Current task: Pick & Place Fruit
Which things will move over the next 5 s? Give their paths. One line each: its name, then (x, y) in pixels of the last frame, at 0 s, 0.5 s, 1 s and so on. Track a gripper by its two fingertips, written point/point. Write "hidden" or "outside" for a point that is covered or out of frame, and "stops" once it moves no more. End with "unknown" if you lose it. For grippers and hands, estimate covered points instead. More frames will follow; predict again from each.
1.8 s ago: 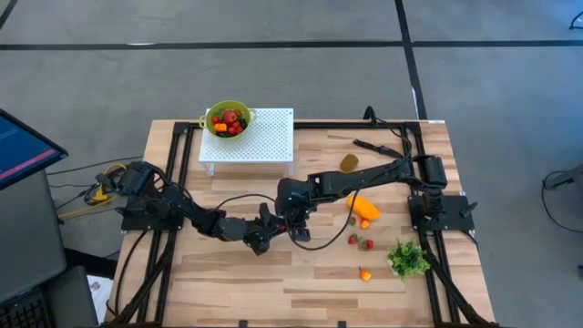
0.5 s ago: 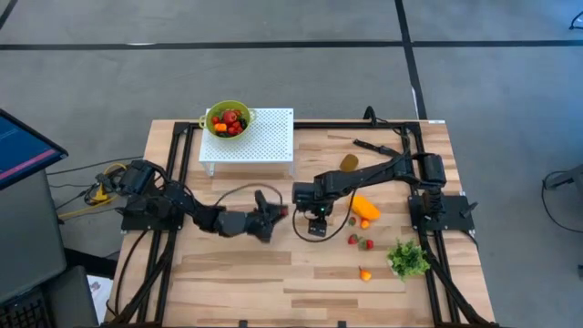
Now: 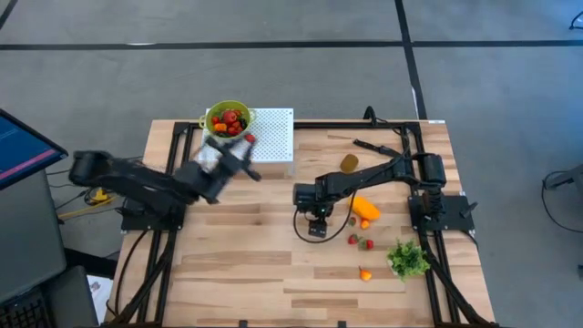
small red strawberry: (249, 138) (240, 134) (231, 130) stops
robot's left gripper: (253, 133)/(259, 138) (228, 115)/(234, 119) (228, 117)/(236, 122) (224, 116)/(238, 125) (269, 186)/(272, 201) (283, 210)/(282, 225) stops
robot's right gripper: (315, 228)/(317, 216) (312, 228)/(314, 216) (310, 228)/(312, 215) (308, 221)/(310, 208) (327, 191)/(331, 181) (344, 216)/(347, 207) (352, 238)/(356, 229) (353, 241)/(358, 228) (352, 246)/(356, 234) (351, 245)/(353, 237) (349, 246)/(351, 238)

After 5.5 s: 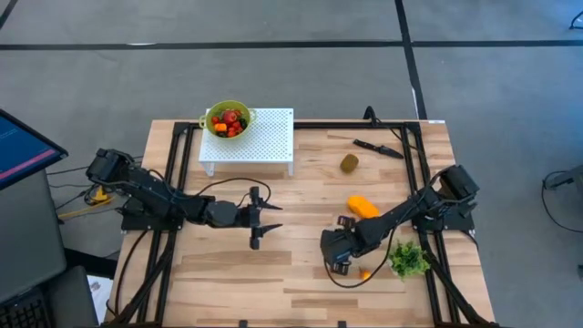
large red strawberry: hidden (308, 252) (293, 244) (282, 234) (275, 226) (273, 219) (272, 219) (272, 218) (272, 211) (239, 157) (218, 121)
robot's left gripper: (283, 210)/(283, 224) (283, 224)/(280, 238) (283, 227)/(279, 242) (277, 221)/(274, 230) (277, 220)/(275, 226) (279, 210)/(278, 217) (279, 211)/(278, 216) (279, 212)/(278, 217) (277, 205)/(277, 211) (246, 144)/(251, 150) (211, 113)/(221, 117)
robot's right gripper: (332, 252)/(333, 245) (307, 256)/(307, 249) (290, 251)/(289, 243) (278, 241)/(277, 232) (272, 229)/(271, 221) (270, 222)/(270, 214) (269, 221)/(269, 212) (270, 223)/(270, 211) (285, 216)/(287, 204) (296, 221)/(297, 212) (294, 220)/(296, 212)

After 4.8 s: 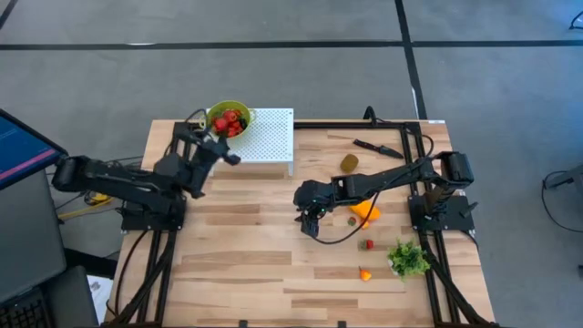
robot's left gripper: (219, 119)/(227, 124) (215, 111)/(224, 114) (215, 112)/(227, 117) (228, 124)/(240, 131) (265, 186)/(269, 196) (268, 227)/(266, 236) (262, 221)/(261, 229) (263, 214)/(262, 222) stops
robot's right gripper: (295, 220)/(297, 212) (294, 220)/(296, 212) (294, 220)/(296, 212) (297, 221)/(298, 214) (290, 220)/(291, 213) (275, 203)/(275, 197) (323, 212)/(325, 209) (345, 228)/(349, 221) (352, 224)/(352, 214) (342, 228)/(342, 219) (343, 227)/(343, 226)

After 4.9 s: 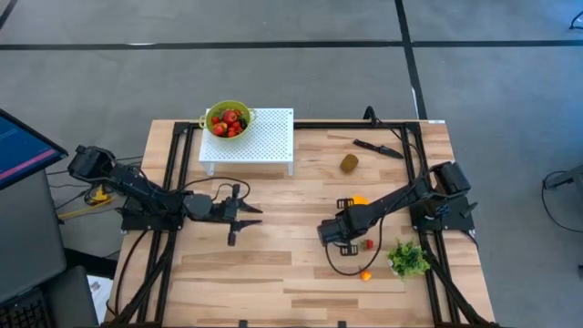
small dark green berry: hidden hidden (294, 227) (285, 211) (269, 202) (260, 202) (260, 202) (260, 202) (262, 199) (243, 146) (234, 126)
robot's left gripper: (263, 213)/(263, 221) (263, 212)/(263, 220) (264, 203)/(264, 213) (266, 196)/(268, 214) (266, 196)/(268, 214) (266, 197)/(268, 213) (267, 202)/(267, 207) (267, 202)/(267, 207) (267, 201)/(267, 206) (247, 139)/(251, 144) (232, 118)/(237, 121)
robot's right gripper: (344, 227)/(344, 226) (339, 228)/(339, 228) (292, 234)/(292, 234) (278, 211)/(278, 211) (266, 200)/(266, 200) (255, 202)/(255, 202) (255, 202)/(255, 202) (255, 203)/(255, 203) (275, 201)/(275, 191) (296, 210)/(298, 195) (298, 207)/(299, 196)

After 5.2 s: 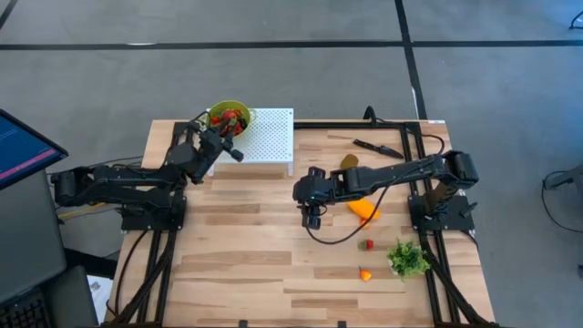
robot's left gripper: (233, 119)/(237, 122) (230, 117)/(240, 124) (238, 125)/(249, 135) (265, 190)/(264, 203) (268, 203)/(267, 216) (272, 207)/(271, 219) (272, 206)/(271, 219) (272, 206)/(271, 218) (272, 206)/(271, 218) (272, 205)/(271, 217) (271, 217)/(268, 230)
robot's right gripper: (298, 207)/(299, 196) (298, 207)/(299, 196) (303, 208)/(304, 198) (336, 227)/(338, 219) (361, 245)/(366, 234) (366, 248)/(373, 235) (365, 251)/(371, 239) (365, 250)/(369, 242) (365, 251)/(368, 242) (340, 259)/(342, 251) (304, 250)/(303, 242)

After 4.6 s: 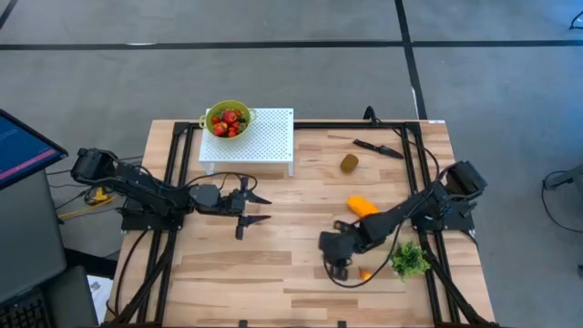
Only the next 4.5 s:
leafy red strawberry: hidden hidden (290, 224) (288, 222) (287, 221) (287, 221) (287, 221) (277, 192) (246, 134) (235, 118)
robot's left gripper: (272, 204)/(271, 217) (270, 221)/(267, 233) (275, 215)/(274, 228) (291, 223)/(289, 236) (292, 214)/(291, 227) (291, 224)/(291, 226) (291, 224)/(291, 224) (286, 197)/(286, 197) (250, 127)/(251, 128) (238, 116)/(238, 116)
robot's right gripper: (328, 261)/(329, 253) (299, 243)/(298, 235) (287, 228)/(286, 219) (286, 228)/(284, 219) (285, 229)/(284, 220) (285, 229)/(284, 220) (285, 230)/(284, 219) (299, 231)/(300, 216) stops

